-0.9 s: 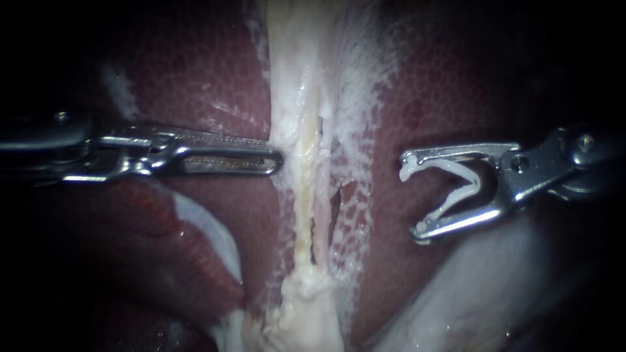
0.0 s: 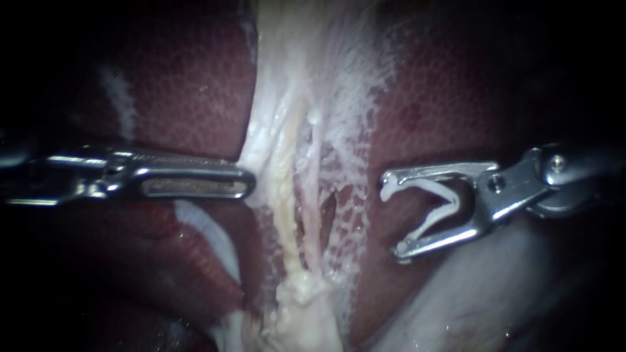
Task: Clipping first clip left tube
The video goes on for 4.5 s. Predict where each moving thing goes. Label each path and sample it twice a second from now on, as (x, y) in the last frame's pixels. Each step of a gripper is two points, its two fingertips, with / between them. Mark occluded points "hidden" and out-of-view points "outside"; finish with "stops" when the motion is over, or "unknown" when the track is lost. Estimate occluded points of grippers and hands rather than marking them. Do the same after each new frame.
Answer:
white surgical clip: (421, 212) (368, 255) (329, 268) (317, 266) (305, 271) (293, 275) (285, 276) (280, 278) stops
yellowish tissue tube: (285, 208) (274, 210) (274, 211) (274, 212) (273, 212) (270, 213) (268, 214) (269, 213) (270, 211) (272, 209)
left gripper: (255, 180)/(252, 186) (240, 174)/(238, 181) (241, 177)/(239, 184) (242, 180)/(240, 187) (243, 181)/(241, 187) stops
right gripper: (382, 177)/(395, 257) (332, 225)/(342, 297) (295, 241)/(304, 308) (288, 238)/(292, 304) (276, 247)/(280, 310) (264, 255)/(269, 314) (255, 258)/(262, 315) (250, 260)/(258, 316) (248, 269)/(253, 304) (248, 278)/(250, 290)

